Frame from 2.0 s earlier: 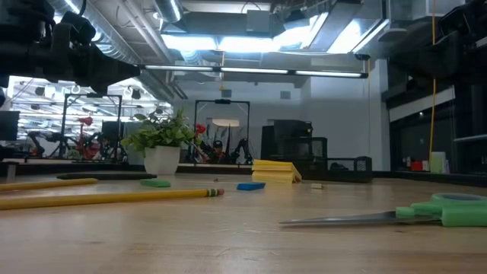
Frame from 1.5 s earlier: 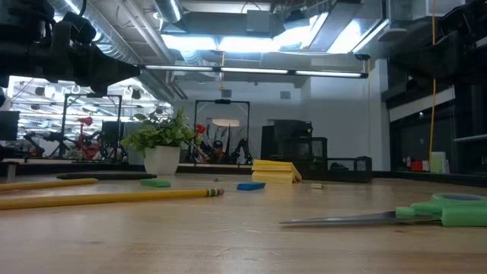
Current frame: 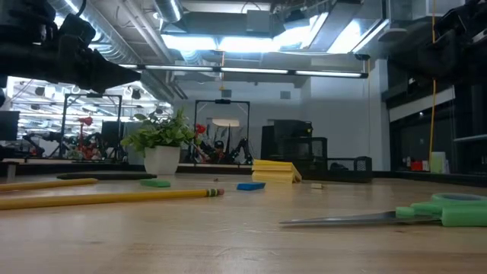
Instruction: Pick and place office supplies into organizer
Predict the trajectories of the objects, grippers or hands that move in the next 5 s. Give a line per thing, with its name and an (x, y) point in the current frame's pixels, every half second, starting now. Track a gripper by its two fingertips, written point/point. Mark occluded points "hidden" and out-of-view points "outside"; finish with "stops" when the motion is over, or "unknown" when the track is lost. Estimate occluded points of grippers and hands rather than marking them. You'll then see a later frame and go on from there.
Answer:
robot's left gripper: (139, 78)/(139, 78) (140, 71)/(140, 70) (142, 66)/(142, 66) (149, 75)/(149, 75) (151, 69)/(151, 69) stops
robot's right gripper: (393, 58)/(390, 60) (390, 49)/(389, 50) (371, 49)/(371, 49) (319, 68)/(319, 68) (288, 93)/(288, 93) (276, 130)/(275, 129) (270, 155)/(269, 146) (273, 171)/(274, 162) (274, 171)/(275, 163) (277, 175)/(278, 166) (281, 173)/(282, 164)

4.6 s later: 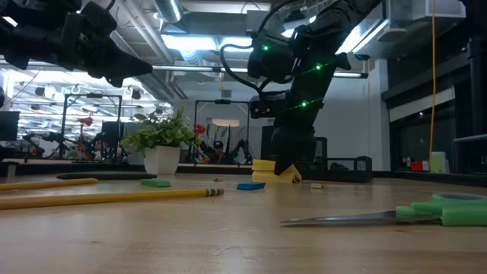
yellow sticky note pad: (275, 171) (276, 171) (278, 171) (277, 167) (275, 145) (302, 125) (327, 117) (343, 136) (339, 146) (344, 148) (346, 156)
robot's right gripper: (276, 174)/(278, 165) (283, 173)/(284, 166) (285, 169)/(285, 169) (284, 166)/(284, 165) (284, 135)/(284, 135) (312, 110)/(312, 110) (333, 106)/(334, 106) (352, 130)/(352, 130) (345, 137)/(345, 137) (351, 140)/(351, 139) (351, 145)/(352, 144)

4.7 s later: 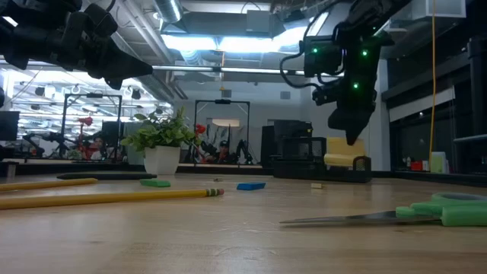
yellow sticky note pad: (345, 152) (347, 159) (346, 164) (345, 168) stops
robot's left gripper: (151, 70)/(151, 70) (151, 71)/(151, 70) (151, 70)/(151, 70) (151, 71)/(151, 70) (151, 71)/(151, 70) (151, 70)/(151, 70) (151, 70)/(151, 70) (151, 71)/(151, 70) (151, 72)/(151, 71) (146, 93)/(146, 93) (133, 111)/(133, 111)
robot's right gripper: (350, 144)/(351, 144) (351, 146)/(352, 144) (348, 151)/(349, 149) (341, 152)/(342, 151) (333, 150)/(333, 150) (338, 159)/(338, 159) (338, 165)/(338, 165) (331, 163)/(331, 163) (324, 103)/(324, 103) (313, 107)/(313, 107) (309, 102)/(309, 102)

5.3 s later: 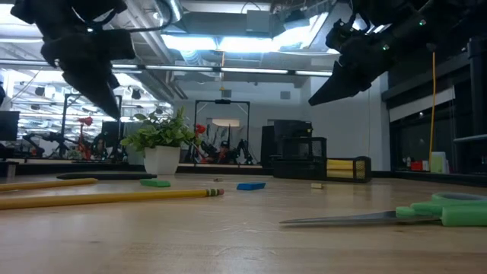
black pen: (107, 177) (107, 177) (107, 177) (107, 177) (113, 169) (146, 132) (180, 95) (209, 64) (221, 59) (224, 50) (224, 50)
robot's left gripper: (116, 119)/(116, 119) (100, 145)/(100, 145) (101, 147)/(97, 147) (89, 170)/(84, 174) (83, 182)/(81, 185) (89, 180)/(89, 181) (155, 123)/(155, 123) (200, 77)/(200, 77) (216, 79)/(216, 78) (221, 71)/(221, 71) (222, 71)/(221, 70)
robot's right gripper: (310, 103)/(310, 103) (312, 107)/(312, 108) (315, 114)/(315, 114) (315, 114)/(315, 114) (315, 114)/(315, 114) (315, 114)/(315, 114) (306, 99)/(306, 99) (289, 68)/(289, 68) (253, 52)/(255, 56) (222, 48)/(225, 52) (218, 47)/(221, 50)

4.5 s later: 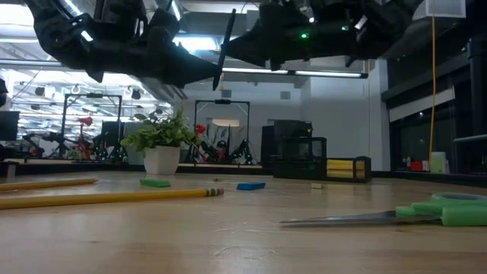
black pen: (224, 50) (224, 50) (224, 50) (224, 50) (225, 51) (238, 60) (255, 70) (278, 74) (296, 81) (303, 94) (309, 105)
robot's left gripper: (221, 71)/(221, 71) (222, 71)/(221, 70) (221, 72)/(221, 71) (221, 74)/(221, 72) (218, 73)/(218, 71) (201, 64)/(199, 61) (189, 58)/(186, 55) stops
robot's right gripper: (222, 48)/(225, 52) (218, 47)/(221, 50) (219, 48)/(220, 49) (219, 49)/(220, 50) (219, 51)/(220, 51) (230, 56)/(231, 57) (249, 66)/(251, 66) (268, 80)/(270, 81) (300, 76)/(301, 76) (310, 84)/(312, 85) (304, 101)/(306, 101)

